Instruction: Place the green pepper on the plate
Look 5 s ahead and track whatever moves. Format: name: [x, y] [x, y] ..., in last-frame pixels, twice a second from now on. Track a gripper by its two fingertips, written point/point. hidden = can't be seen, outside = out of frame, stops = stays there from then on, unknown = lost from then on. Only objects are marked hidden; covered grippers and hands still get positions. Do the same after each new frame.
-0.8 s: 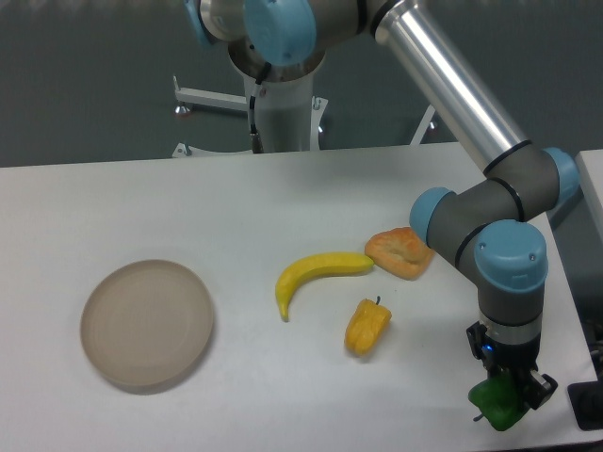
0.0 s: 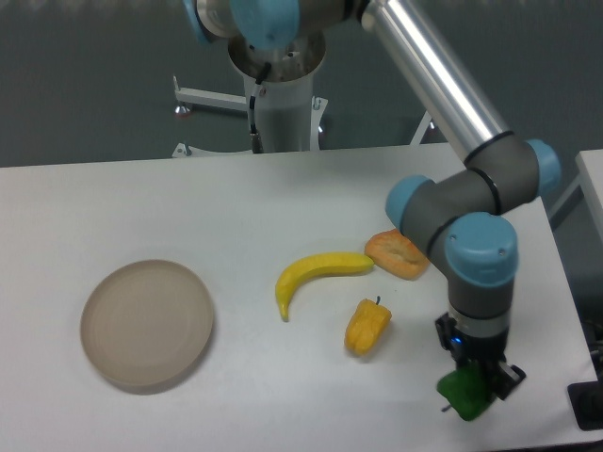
green pepper: [466, 391] [372, 359] [278, 327] [217, 324] [156, 321] [135, 320] stops
gripper: [491, 395]/[472, 379] [406, 349]/[387, 335] [296, 323]/[276, 313] [202, 312]/[180, 305] [161, 317]/[140, 309] [150, 316]/[134, 304] [146, 321]/[129, 308] [147, 323]/[128, 309] [155, 327]/[120, 301] [171, 321]/[128, 293] [282, 330]/[236, 302]

